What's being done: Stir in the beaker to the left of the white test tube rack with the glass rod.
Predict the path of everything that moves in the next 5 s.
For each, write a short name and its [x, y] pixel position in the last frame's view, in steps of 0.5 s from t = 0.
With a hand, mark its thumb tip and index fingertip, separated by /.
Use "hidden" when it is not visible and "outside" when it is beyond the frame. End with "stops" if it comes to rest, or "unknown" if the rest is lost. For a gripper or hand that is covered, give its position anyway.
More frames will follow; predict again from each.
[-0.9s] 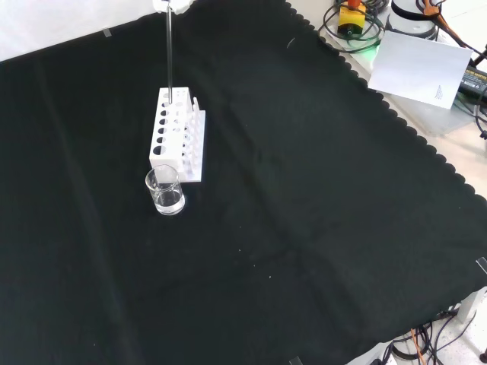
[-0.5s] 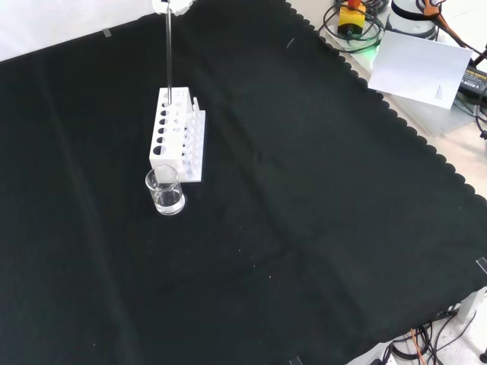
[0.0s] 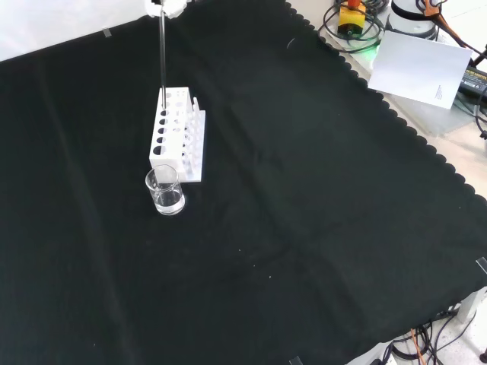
glass rod: [163, 51] [156, 70] [150, 97] [149, 125] [151, 136] [154, 148] [157, 152] [162, 149] [163, 155] [154, 162] [150, 149]
five-fingered robot hand: [167, 13]/[157, 13] [160, 30]/[150, 31] [153, 54]/[142, 56] [148, 81]/[138, 85] [149, 97]/[139, 103] [150, 114]/[141, 120] [152, 119]/[143, 125] [157, 116]/[148, 122] [159, 125]/[151, 132] [149, 132]/[140, 138] [144, 116]/[135, 122]

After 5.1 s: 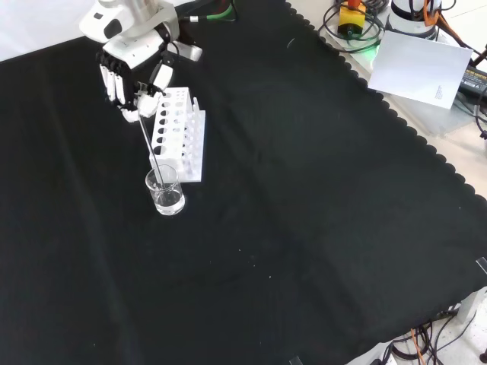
glass rod: [150, 145] [162, 154] [156, 165] [146, 153] [154, 153] [158, 156] [151, 155] [157, 153] [159, 160] [153, 160] [151, 154]
five-fingered robot hand: [144, 112]/[135, 118] [158, 125]/[150, 132] [151, 136]/[142, 142] [139, 124]/[130, 130] [148, 123]/[140, 129] [154, 127]/[145, 134] [145, 126]/[136, 132] [151, 122]/[142, 129] [155, 130]/[146, 137] [148, 130]/[139, 136] [145, 124]/[136, 129]

